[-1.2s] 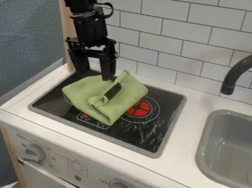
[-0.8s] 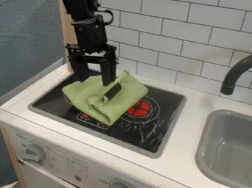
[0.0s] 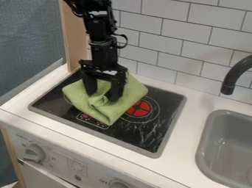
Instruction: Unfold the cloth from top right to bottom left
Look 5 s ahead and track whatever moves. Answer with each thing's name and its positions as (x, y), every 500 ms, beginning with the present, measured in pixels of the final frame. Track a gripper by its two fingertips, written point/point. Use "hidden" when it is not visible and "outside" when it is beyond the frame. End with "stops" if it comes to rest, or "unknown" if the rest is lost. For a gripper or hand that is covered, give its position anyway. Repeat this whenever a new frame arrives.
green cloth: (106, 96) (106, 96) (107, 97) (110, 99) (117, 102) (123, 105) (127, 107) (129, 108) stops
black robot gripper: (91, 95)/(114, 101) (99, 96)/(115, 102) (104, 99)/(112, 103) (117, 107)/(122, 109) (136, 117)/(141, 119) (155, 127)/(161, 129) (167, 133)/(173, 136) (166, 132)/(182, 140) (162, 127)/(186, 138) (155, 116)/(184, 126) (150, 106)/(181, 115)

